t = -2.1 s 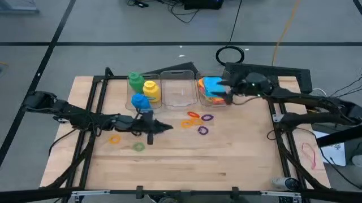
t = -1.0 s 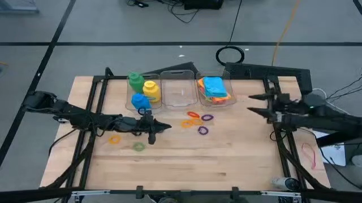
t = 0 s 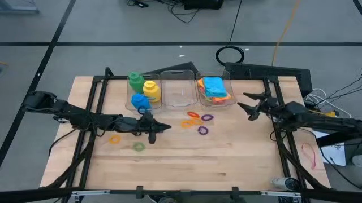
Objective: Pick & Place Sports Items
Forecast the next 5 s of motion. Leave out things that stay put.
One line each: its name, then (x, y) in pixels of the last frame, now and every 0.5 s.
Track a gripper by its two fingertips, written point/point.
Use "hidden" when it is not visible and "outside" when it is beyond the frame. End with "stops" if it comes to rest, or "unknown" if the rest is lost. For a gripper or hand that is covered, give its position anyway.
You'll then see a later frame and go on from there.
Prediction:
orange hair tie: (114, 139) (114, 139) hidden hidden hidden hidden hidden hidden hidden (184, 91) (186, 94)
left gripper: (171, 127)/(171, 126) (146, 139)/(144, 134) (131, 143)/(129, 137) (122, 143)/(121, 136) (116, 143)/(115, 136) (118, 143)/(117, 138) (120, 143)/(119, 141) (139, 129)/(139, 127) (163, 111)/(162, 109) (187, 93)/(186, 91) (185, 98)/(183, 94)

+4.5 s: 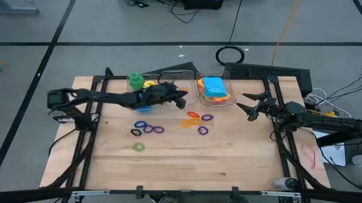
orange hair tie: (184, 91) (186, 94) (188, 96) stops
green hair tie: (139, 147) (139, 147) (139, 147) hidden hidden hidden hidden hidden hidden hidden (166, 145)
left gripper: (187, 93)/(186, 91) (185, 98)/(183, 94) (183, 103)/(179, 97) (168, 121)/(164, 114) (143, 147)/(143, 139) (138, 150)/(140, 142) (137, 150)/(139, 143) (137, 149)/(138, 144) (137, 148)/(137, 145) (140, 147)/(141, 144) (165, 143)/(165, 141)

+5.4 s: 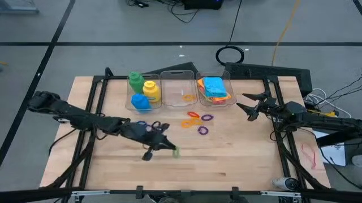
green hair tie: (176, 152) (177, 153) (185, 133) (186, 105) (184, 95) (183, 96) (182, 97) (179, 101) stops
left gripper: (176, 149)/(176, 148) (177, 149)/(178, 147) (184, 130)/(185, 129) (185, 103)/(185, 102) (182, 94)/(182, 93) (183, 96)/(182, 94) (182, 96)/(181, 94) (183, 97)/(179, 93) (175, 115)/(171, 108) (152, 134)/(151, 127) (139, 137)/(140, 130)

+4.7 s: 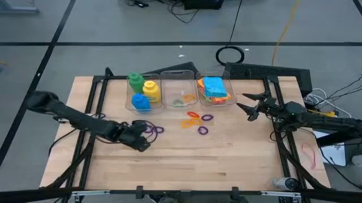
black hair tie: hidden hidden hidden hidden hidden hidden hidden (176, 116) (178, 102) (179, 94) (179, 94)
left gripper: (141, 140)/(141, 132) (138, 136)/(139, 128) (136, 134)/(138, 128) (136, 132)/(137, 129) (136, 132)/(137, 130) (139, 132)/(140, 130) (151, 129)/(152, 127) (174, 121)/(174, 120) (183, 105)/(182, 104) (185, 97)/(184, 95) (185, 97)/(184, 95)

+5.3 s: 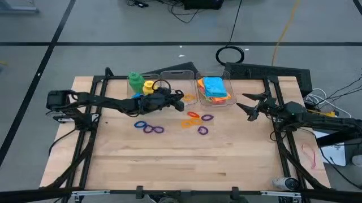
black hair tie: (179, 94) (182, 97) (184, 101) stops
purple hair tie: (158, 130) (158, 130) (158, 130) (158, 130) (158, 130) (157, 130) (162, 137) (165, 142) (165, 143) (167, 145) hidden
left gripper: (184, 96)/(183, 94) (175, 107)/(173, 103) (166, 119)/(164, 113) (154, 127)/(152, 120) (143, 128)/(143, 122) (141, 127)/(144, 121) (147, 131)/(149, 125) (151, 133)/(153, 127) (153, 134)/(155, 127) (155, 135)/(158, 129) (157, 137)/(159, 131)

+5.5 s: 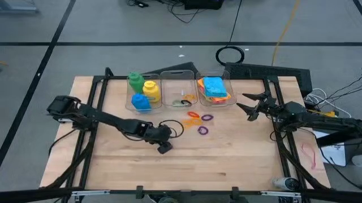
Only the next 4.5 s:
purple hair tie: hidden hidden hidden hidden (179, 131) (182, 117) (184, 104) (185, 95) (182, 96) (181, 97)
left gripper: (158, 139)/(160, 133) (159, 139)/(161, 135) (161, 137)/(162, 135) (169, 136)/(169, 134) (176, 130)/(176, 128) (179, 117)/(179, 115) (182, 103)/(181, 101) (183, 95)/(182, 93) (185, 95)/(179, 89) (185, 114)/(181, 107)

